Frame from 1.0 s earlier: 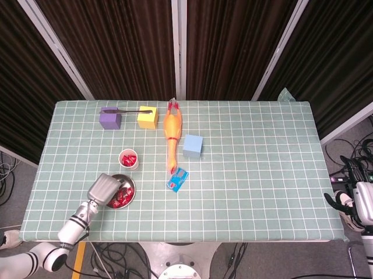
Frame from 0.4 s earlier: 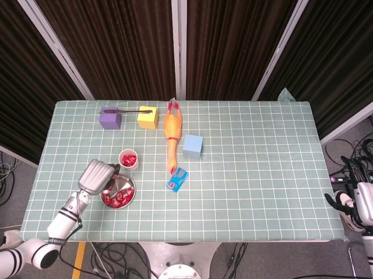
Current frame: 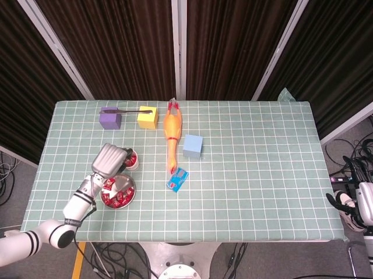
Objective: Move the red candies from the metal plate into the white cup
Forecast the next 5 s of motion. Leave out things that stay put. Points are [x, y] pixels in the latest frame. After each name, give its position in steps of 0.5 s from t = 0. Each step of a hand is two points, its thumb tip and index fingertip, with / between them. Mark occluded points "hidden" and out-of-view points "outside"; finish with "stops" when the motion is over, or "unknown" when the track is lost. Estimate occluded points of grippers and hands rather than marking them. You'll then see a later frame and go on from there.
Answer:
red wrapped candy: [107, 199] [107, 199] [107, 199] [107, 199] [108, 200] [109, 199] [111, 197] [114, 191] [121, 170] [129, 161] [129, 160]
left robot hand: [125, 165]/[130, 156] [124, 163]/[131, 151] [102, 168]/[107, 153] [104, 196]/[110, 185] [108, 198]/[114, 188] [110, 197]/[115, 188] [111, 196]/[115, 188] [112, 190]/[116, 183] [119, 172]/[123, 164] [126, 165]/[131, 154] [116, 176]/[122, 162]

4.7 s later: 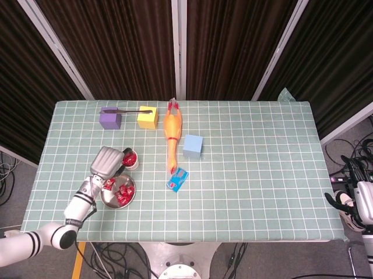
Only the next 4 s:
red wrapped candy: [109, 184] [109, 183] [110, 184] [109, 185] [108, 187] [108, 188] [108, 188] [113, 176] [124, 162]
left robot hand: [124, 167]/[131, 152] [110, 182]/[116, 169] [106, 189]/[112, 176] [107, 190]/[113, 179] [107, 191]/[112, 180] [106, 192]/[111, 181] [106, 191]/[110, 182] [111, 179]/[115, 171] [120, 166]/[125, 156]

